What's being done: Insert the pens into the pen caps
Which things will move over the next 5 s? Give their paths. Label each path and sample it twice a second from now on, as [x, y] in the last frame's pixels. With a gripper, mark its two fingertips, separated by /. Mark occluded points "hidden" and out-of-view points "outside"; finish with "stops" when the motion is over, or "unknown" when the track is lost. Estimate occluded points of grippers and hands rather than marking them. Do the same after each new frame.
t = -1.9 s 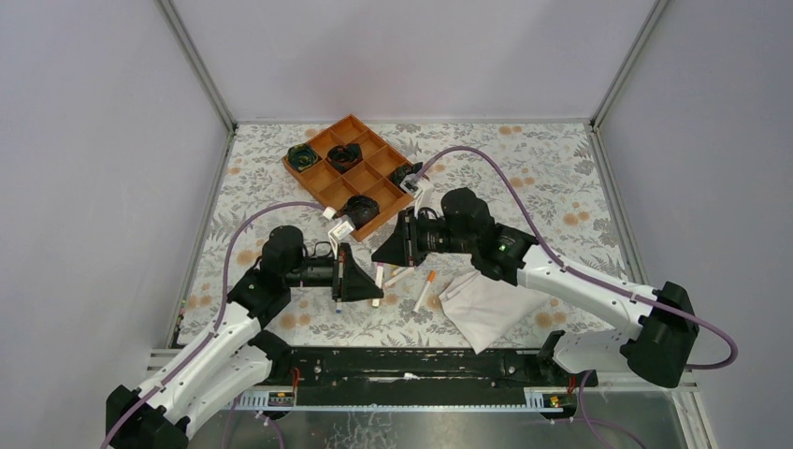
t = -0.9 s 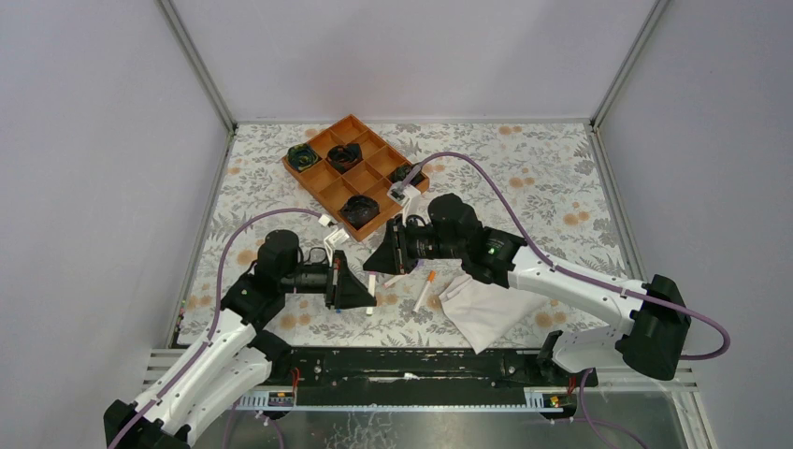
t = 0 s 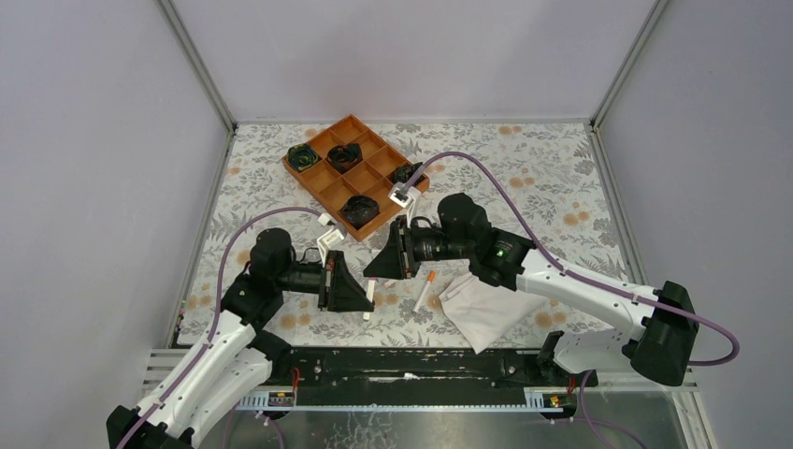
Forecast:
white pen with pink cap: [369, 295] [372, 272] [389, 264] [399, 275] [409, 287] [414, 291] stops
white pen with blue end: hidden [339, 293] [339, 293] [339, 293] [339, 293] [339, 293] [339, 293] [339, 293] [340, 293] [341, 292] [382, 279]
robot's left gripper: [376, 300]/[376, 301] [376, 282]/[376, 282] [391, 275]/[392, 275] [400, 293]/[402, 294] [404, 295]/[409, 295] [396, 273]/[414, 275] [350, 283]/[374, 278] [332, 294]/[346, 289] [331, 297]/[338, 295] [338, 295]/[340, 294] [381, 284]/[383, 284]
robot's right gripper: [364, 277]/[365, 275] [373, 273]/[381, 267] [417, 223]/[450, 211] [444, 244]/[477, 238] [447, 248]/[480, 245] [449, 248]/[482, 244] [448, 246]/[481, 242] [444, 254]/[475, 252] [440, 254]/[470, 252] [439, 254]/[469, 253] [427, 265]/[453, 266]

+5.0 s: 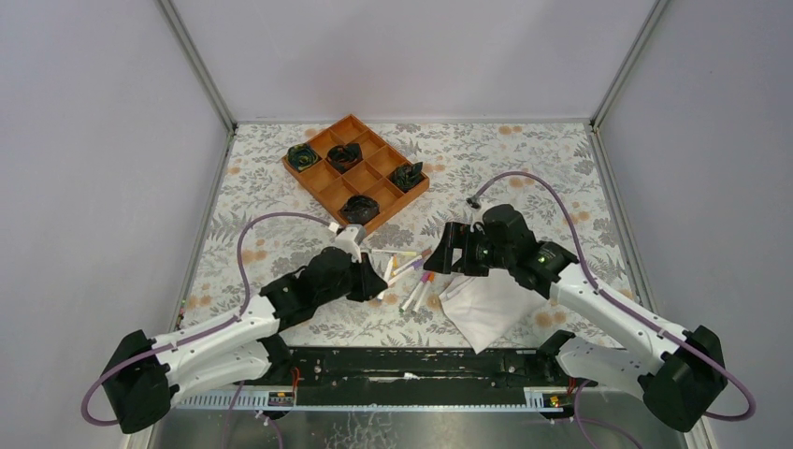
white pen with blue end: [385, 278] [410, 289] [415, 293] [416, 293] [394, 275] [327, 200] [318, 207] [315, 207] [306, 203] stops
robot's left gripper: [384, 284]/[386, 284] [407, 291]/[409, 292] [415, 296]/[417, 297] [414, 294]/[420, 296] [400, 273]/[401, 273] [328, 203]/[330, 203] [320, 212]/[322, 212] [318, 212]/[319, 212] [307, 208]/[309, 208] stops
robot's right gripper: [425, 265]/[451, 267] [414, 265]/[432, 268] [414, 275]/[415, 276] [411, 274]/[412, 274] [412, 266]/[429, 265] [405, 259]/[417, 256] [389, 264]/[399, 260] [392, 261]/[397, 259] [389, 266]/[389, 266] [390, 279]/[390, 279] [402, 313]/[402, 313]

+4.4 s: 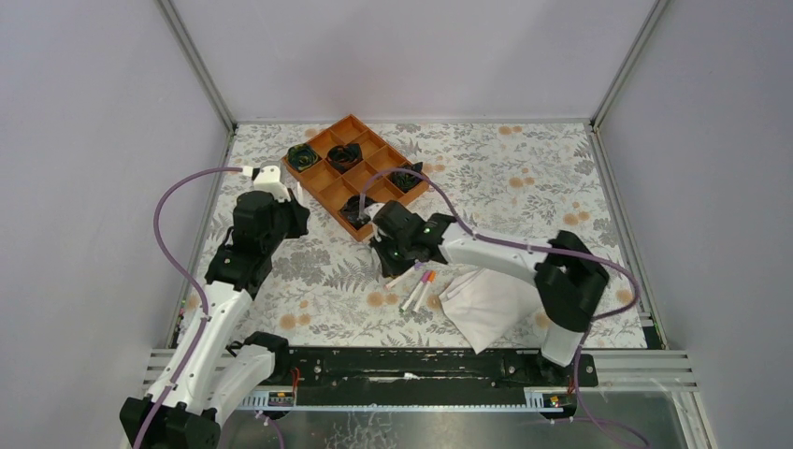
robot's right gripper: [387, 273]/[387, 273] [406, 311]/[406, 311] [385, 314]/[385, 314] [382, 317]/[387, 308] [385, 314]/[393, 302] [387, 310]/[395, 297] [391, 313]/[400, 298] [390, 305]/[399, 291] [384, 297]/[394, 284] [385, 296]/[396, 285] [371, 293]/[382, 285]

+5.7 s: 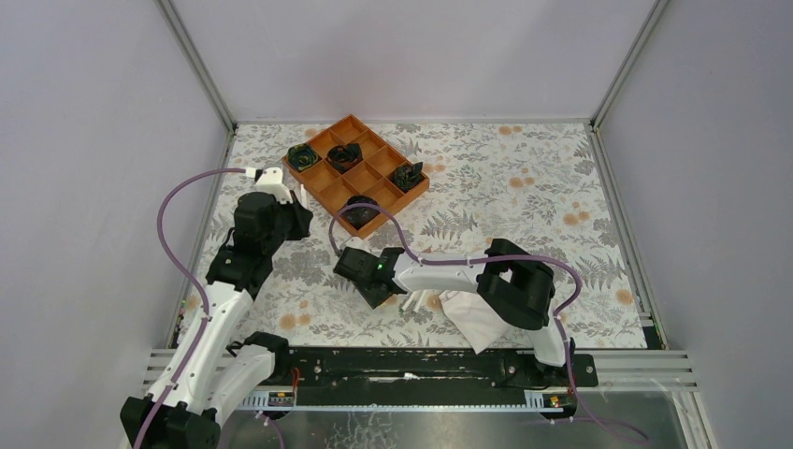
white pen with blue end: [304, 206] [304, 206] [310, 218] [329, 241] [374, 274] [382, 278] [383, 279] [383, 276] [382, 273] stops
robot's left gripper: [306, 211]/[308, 211] [306, 211]/[308, 211] [306, 211]/[308, 211] [341, 252]/[342, 252] [382, 280]/[383, 281] [387, 284]/[388, 285] [388, 285]/[389, 285] [389, 282]/[390, 283] [387, 279]/[388, 280] stops
robot's right gripper: [375, 298]/[382, 292] [377, 300]/[383, 295] [380, 299]/[381, 298] [391, 281]/[391, 281] [399, 244]/[399, 244] [395, 240]/[395, 240] [394, 243]/[394, 243] [391, 245]/[391, 245] [389, 245]/[389, 245] [390, 248]/[390, 248] [392, 251]/[392, 251]

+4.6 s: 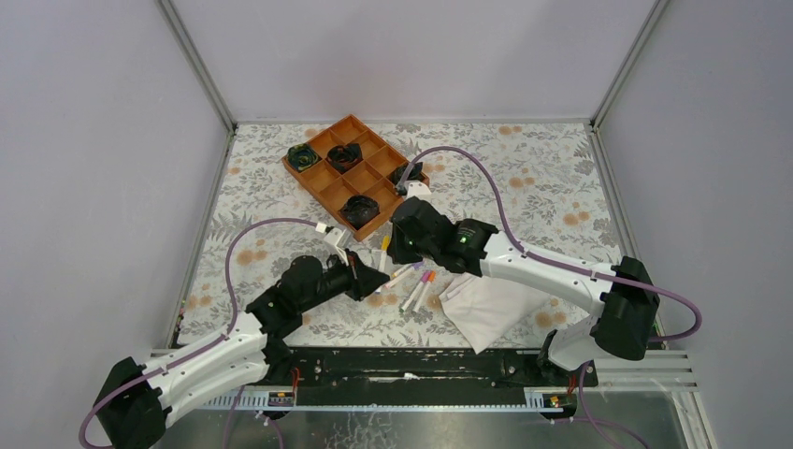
white pen with blue end: [380, 269] [380, 267] [380, 268] [380, 269] [380, 271] [380, 272] [380, 276] [382, 279] [381, 284] [380, 290] [381, 297]
yellow pen cap: [385, 244] [384, 242] [383, 244] [382, 246] [382, 247] [382, 248] [382, 252] [382, 253] [381, 258] [378, 264] [379, 272]
robot's left gripper: [388, 275]/[389, 275] [387, 273]/[388, 274] [387, 273]/[388, 273] [388, 275]/[389, 276] [389, 276]/[389, 276] [388, 276]/[389, 276] [390, 278]/[391, 279] [393, 282]/[393, 283] [388, 286]/[389, 286] [386, 289]/[387, 290] [390, 301]/[391, 302]
robot's right gripper: [390, 249]/[390, 249] [396, 253]/[398, 252] [385, 235]/[405, 232] [375, 237]/[391, 234] [377, 239]/[384, 237] [378, 240]/[381, 239] [373, 244]/[376, 243] [375, 250]/[377, 249] [374, 255]/[376, 254] [371, 261]/[373, 259] [374, 274]/[376, 272]

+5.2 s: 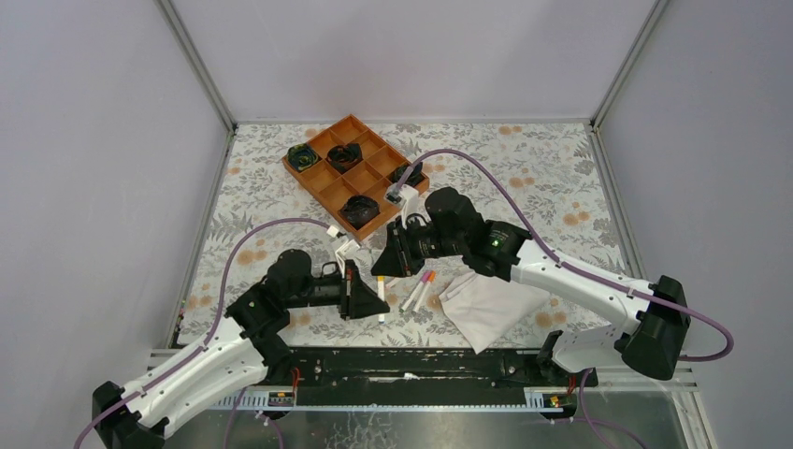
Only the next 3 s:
robot's left gripper: [389, 302]/[390, 303] [388, 300]/[388, 301] [383, 299]/[384, 300] [376, 272]/[377, 272] [368, 291]/[373, 290] [352, 275]/[379, 269] [274, 218]/[298, 200]
robot's right gripper: [374, 274]/[376, 272] [373, 274]/[375, 273] [373, 274]/[376, 273] [400, 276]/[425, 268] [439, 266]/[471, 262] [451, 247]/[482, 247] [508, 215]/[541, 223]

